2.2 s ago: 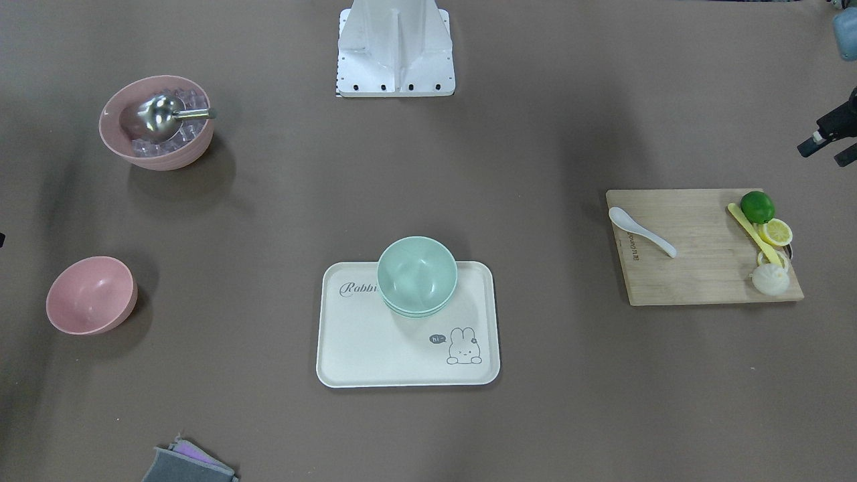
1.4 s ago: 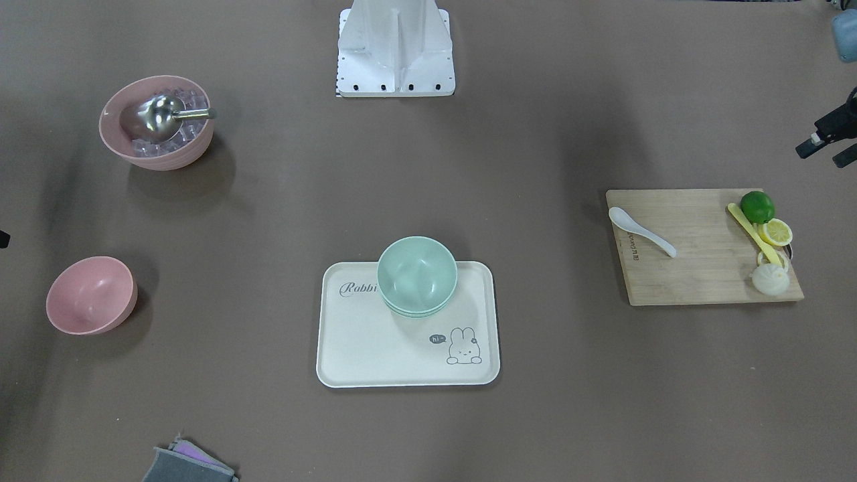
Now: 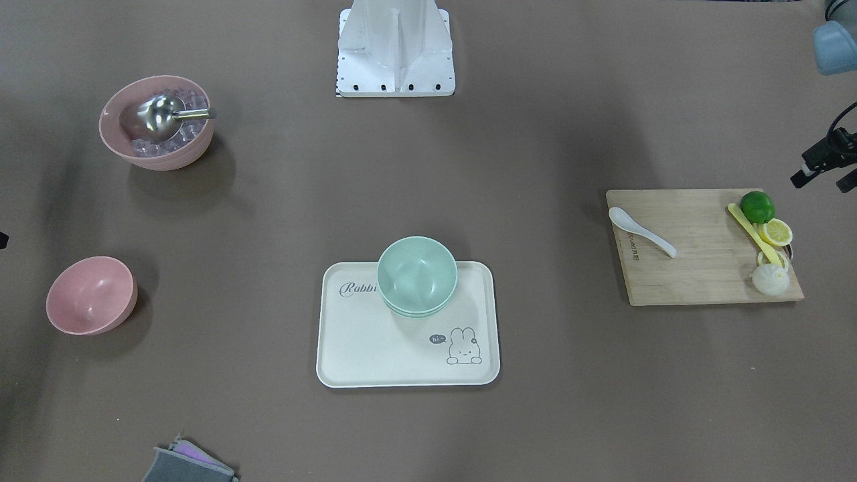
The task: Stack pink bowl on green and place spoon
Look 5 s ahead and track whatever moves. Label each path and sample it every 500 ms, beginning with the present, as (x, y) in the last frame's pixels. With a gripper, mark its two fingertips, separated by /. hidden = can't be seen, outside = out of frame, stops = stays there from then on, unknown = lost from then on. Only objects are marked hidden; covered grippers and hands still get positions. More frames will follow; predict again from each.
empty pink bowl: (91, 295) (91, 295) (91, 295) (91, 295) (91, 295) (91, 295) (91, 295) (91, 295) (116, 294) (167, 293) (218, 292)
robot's left gripper: (839, 189)/(796, 184) (851, 189)/(804, 186) (851, 186)/(803, 183) (845, 187)/(798, 184) (832, 187)/(785, 183) (812, 173)/(769, 167) (808, 170)/(766, 165) (807, 170)/(765, 164) (806, 170)/(764, 166) (797, 173)/(756, 170) (782, 180)/(742, 177)
robot's right gripper: (8, 244)/outside outside outside outside outside (36, 235)/outside (69, 269)/(15, 271) (86, 285)/(42, 284) (78, 288)/(52, 287) (71, 290)/(68, 289) (132, 295)/(129, 294)

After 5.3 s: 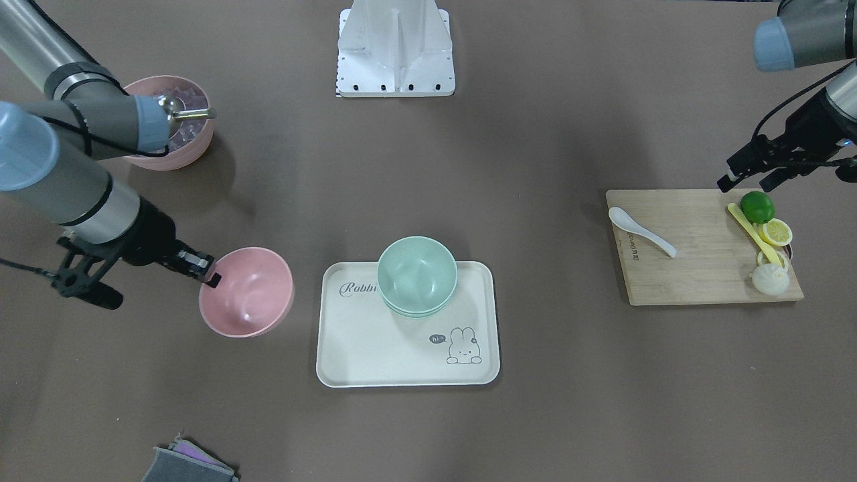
empty pink bowl: (246, 292) (319, 280) (392, 267) (426, 263) (421, 267) stops
white soup spoon: (640, 230) (640, 230) (640, 230) (640, 231) (640, 231) (626, 234) (577, 241) (528, 248) (463, 270) (434, 282) (424, 287)
robot's left gripper: (763, 188)/(723, 187) (753, 194)/(712, 195) (742, 197)/(701, 198) (686, 207)/(647, 216) (659, 222)/(626, 236) (644, 232)/(633, 237) (626, 231)/(623, 232) (544, 240)/(541, 241) (459, 278)/(455, 279) (443, 264)/(422, 271) (524, 242)/(481, 253)
robot's right gripper: (216, 283)/(214, 283) (363, 254)/(361, 254) (398, 252)/(396, 251) (400, 249)/(387, 245) (409, 249)/(368, 235) (404, 251)/(363, 236) (396, 253)/(355, 238) (312, 251)/(271, 239) (210, 253)/(167, 245) (189, 253)/(145, 246) (153, 258)/(108, 252)

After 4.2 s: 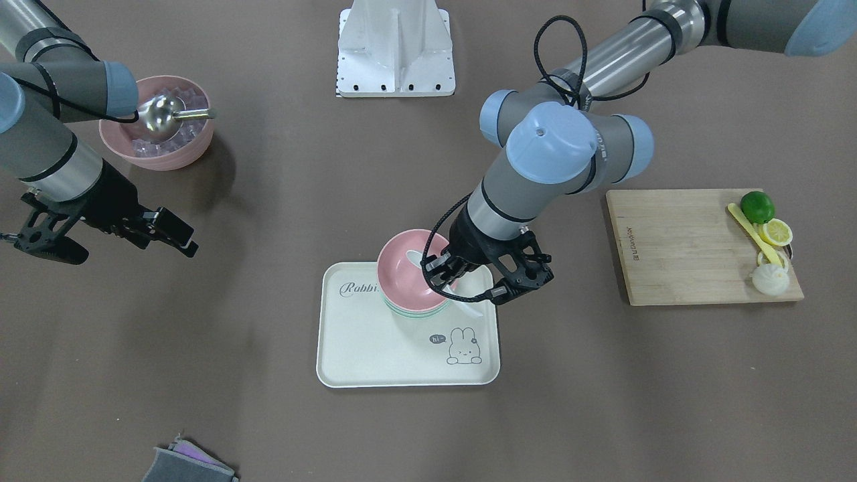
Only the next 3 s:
white soup spoon: (441, 278) (430, 283) (420, 288) (412, 292) stops
robot's left gripper: (446, 280)/(443, 281) (458, 254)/(423, 264) (573, 241)/(531, 248) (738, 228)/(691, 222) (839, 203)/(789, 191) (854, 193)/(807, 185) outside/(827, 189)
robot's right gripper: (196, 253)/(152, 245) (186, 254)/(142, 247) (120, 259)/(72, 255) outside outside outside outside

